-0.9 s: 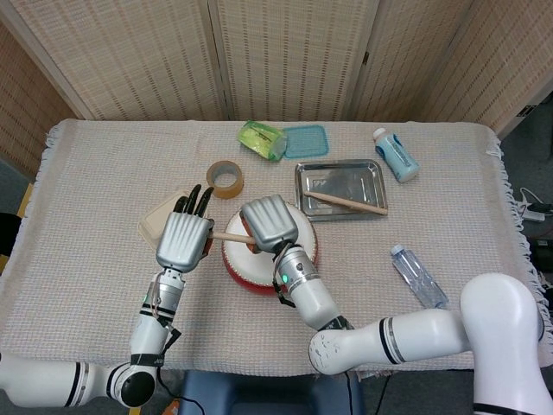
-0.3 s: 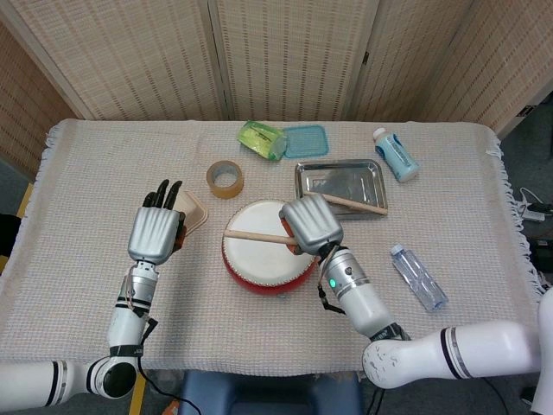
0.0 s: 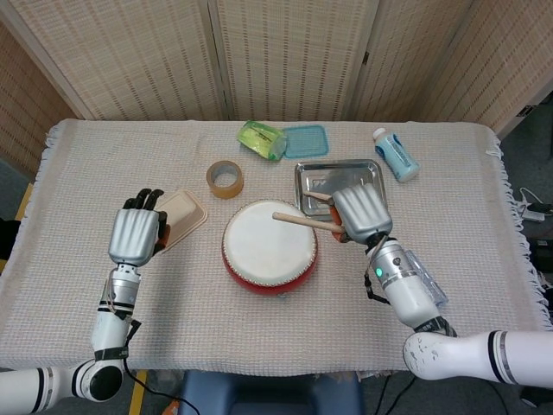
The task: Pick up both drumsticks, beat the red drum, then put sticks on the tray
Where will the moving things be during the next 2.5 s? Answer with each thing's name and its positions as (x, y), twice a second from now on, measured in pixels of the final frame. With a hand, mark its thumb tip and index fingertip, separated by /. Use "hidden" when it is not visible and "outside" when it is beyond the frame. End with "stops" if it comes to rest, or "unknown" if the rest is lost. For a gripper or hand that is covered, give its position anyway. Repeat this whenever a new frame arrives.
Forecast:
wooden drumstick: (319, 225) (336, 209) (348, 198) (344, 201) (341, 198) (331, 178)
left robot hand: (163, 214)/(162, 192) (148, 221)/(149, 205) (137, 228)/(139, 217) (135, 232)/(138, 223) stops
right robot hand: (338, 221)/(334, 209) (351, 206)/(349, 195) (357, 195)/(356, 186) (349, 197)/(346, 187) (351, 194)/(350, 183) (354, 187)/(353, 177)

